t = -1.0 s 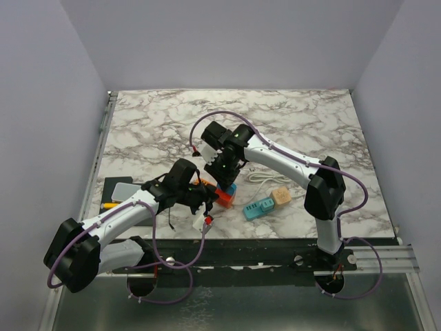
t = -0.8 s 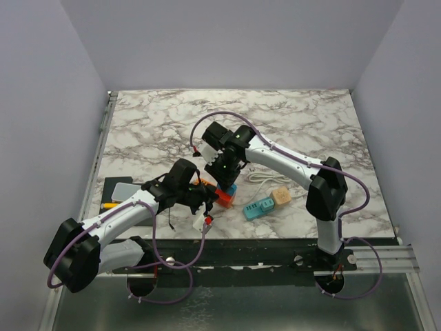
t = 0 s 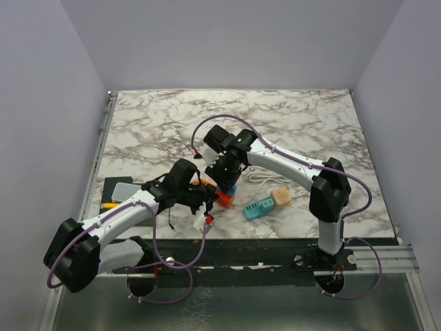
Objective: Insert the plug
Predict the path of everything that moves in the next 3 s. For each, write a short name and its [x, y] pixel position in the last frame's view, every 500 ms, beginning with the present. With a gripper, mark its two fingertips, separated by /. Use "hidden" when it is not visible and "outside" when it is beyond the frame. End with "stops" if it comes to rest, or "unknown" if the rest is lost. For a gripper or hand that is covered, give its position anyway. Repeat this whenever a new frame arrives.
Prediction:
robot's left gripper: [218, 198]/[218, 198] [216, 192]/[212, 198] [212, 172]/[204, 197] [161, 123]/[181, 137] [153, 150]/[174, 154] [150, 154]/[171, 156] [145, 154]/[168, 154]
robot's right gripper: [224, 192]/[227, 187] [217, 181]/[231, 161] [247, 158]/[267, 144] [303, 136]/[327, 139] [322, 151]/[344, 160] [315, 151]/[337, 157] [313, 151]/[335, 156]

